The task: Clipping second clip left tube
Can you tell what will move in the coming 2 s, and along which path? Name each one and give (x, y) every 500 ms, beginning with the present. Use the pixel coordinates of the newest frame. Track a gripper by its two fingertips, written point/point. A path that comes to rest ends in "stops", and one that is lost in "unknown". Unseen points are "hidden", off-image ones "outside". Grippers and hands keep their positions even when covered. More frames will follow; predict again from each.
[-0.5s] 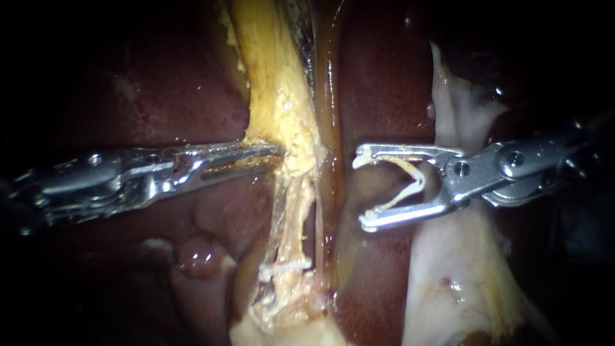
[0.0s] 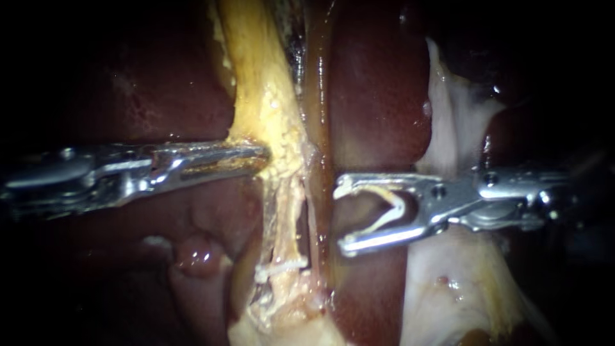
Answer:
white surgical clip: (373, 210) (320, 238) (303, 242) (270, 263) (263, 273)
yellowish gallbladder neck and duct: (280, 161) (264, 163) (259, 164) stops
left gripper: (268, 151)/(267, 161) (247, 158)/(246, 168) stops
right gripper: (337, 183)/(341, 249) (294, 217)/(295, 271) (279, 222)/(278, 276) (255, 242)/(245, 297) (240, 272)/(236, 283)

